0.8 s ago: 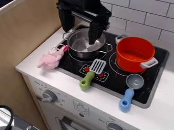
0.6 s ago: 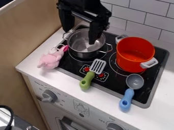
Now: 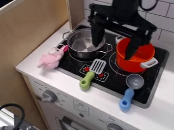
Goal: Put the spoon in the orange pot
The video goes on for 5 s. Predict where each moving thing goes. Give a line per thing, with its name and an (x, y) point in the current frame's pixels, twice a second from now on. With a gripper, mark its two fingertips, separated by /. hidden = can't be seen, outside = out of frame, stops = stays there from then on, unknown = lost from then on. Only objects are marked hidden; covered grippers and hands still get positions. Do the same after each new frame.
grey spoon with blue handle: (131, 91) (131, 91) (131, 91) (131, 91) (131, 91) (133, 92) (132, 93) (129, 83) (129, 64) (129, 47) (130, 33)
black robot gripper: (96, 46)/(127, 59) (108, 69)/(138, 82) (117, 88)/(147, 101) (120, 99)/(148, 112) (116, 98)/(142, 111) (120, 100)/(138, 109) (120, 102)/(133, 109) (116, 91)/(130, 98) (117, 71)/(131, 78) (118, 53)/(133, 60) (119, 39)/(134, 45)

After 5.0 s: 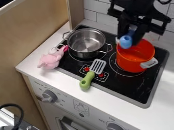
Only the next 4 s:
grey spoon with blue handle: (130, 33) (127, 25) (125, 23) (125, 29) (128, 34) (128, 40) (133, 49) stops
black robot gripper: (119, 39)/(134, 45) (117, 31)/(130, 37) (116, 29)/(127, 34) (116, 36)/(128, 40) (118, 41)/(130, 46) (118, 41)/(133, 46) (113, 40)/(137, 49) (111, 40)/(136, 49) (110, 39)/(135, 50)

